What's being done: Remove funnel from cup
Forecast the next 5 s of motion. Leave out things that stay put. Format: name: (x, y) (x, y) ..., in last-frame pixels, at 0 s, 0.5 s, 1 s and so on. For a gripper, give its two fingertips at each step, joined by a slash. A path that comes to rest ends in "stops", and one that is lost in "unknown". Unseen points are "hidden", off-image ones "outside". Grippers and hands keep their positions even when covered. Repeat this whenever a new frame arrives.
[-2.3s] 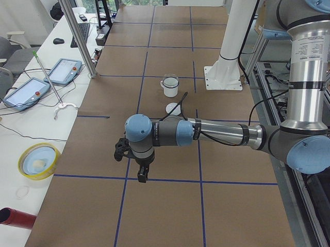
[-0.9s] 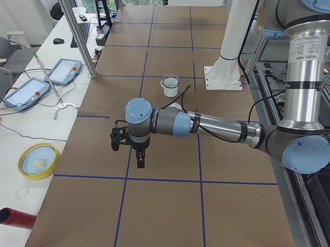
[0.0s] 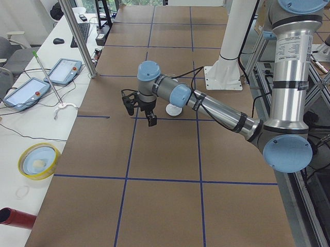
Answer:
clear glass funnel: (171, 80) (171, 80) (171, 80) (171, 80) (171, 80) (169, 77) (168, 73) (164, 70) (146, 68) (136, 77) (126, 86)
robot's left gripper: (153, 115)/(144, 103) (161, 88)/(150, 80) (167, 79)/(156, 75) (169, 79)/(158, 75) (170, 80)/(160, 77) (169, 80)/(163, 78) (165, 76)/(165, 76) (158, 66)/(157, 66) (140, 63)/(139, 62) (123, 74)/(123, 73) (119, 81)/(118, 80)

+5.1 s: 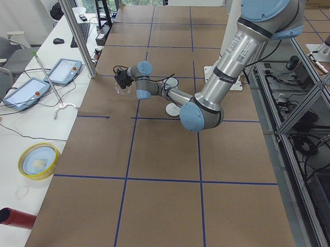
clear glass funnel: (123, 88) (125, 91) (126, 92) (127, 94) stops
robot's left gripper: (119, 81)/(118, 80) (122, 83)/(121, 83) (124, 88)/(124, 88) (124, 90)/(124, 90) (125, 92)/(122, 86) (135, 88)/(127, 77) (157, 96)/(148, 86) (175, 106)/(166, 98) (179, 110)/(170, 103) (179, 110)/(171, 103) (178, 109)/(172, 104)

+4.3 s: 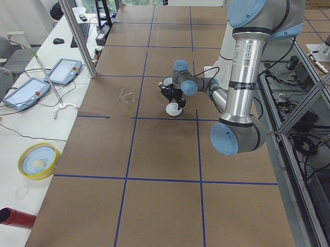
white round lid: (174, 109) (174, 108) (173, 108) (173, 105) (175, 94) (176, 83) (174, 81) (173, 80) stops
robot's left gripper: (179, 110)/(171, 103) (178, 110)/(172, 103) (177, 109)/(172, 105) (175, 104)/(172, 101) (179, 92)/(175, 89) (179, 81)/(175, 78) (176, 79)/(173, 77) (175, 79)/(172, 76) stops

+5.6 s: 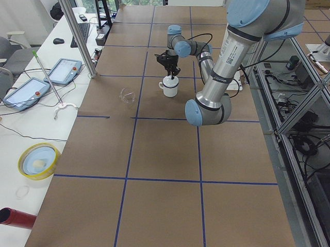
robot's left gripper: (172, 80)/(169, 77) (173, 81)/(169, 78) (170, 81)/(163, 74) (148, 94)/(144, 85) (131, 139)/(133, 125) (133, 172)/(136, 154) (136, 177)/(140, 159) (138, 178)/(141, 160) (138, 177)/(141, 158) (137, 176)/(141, 158) (136, 174)/(140, 156)

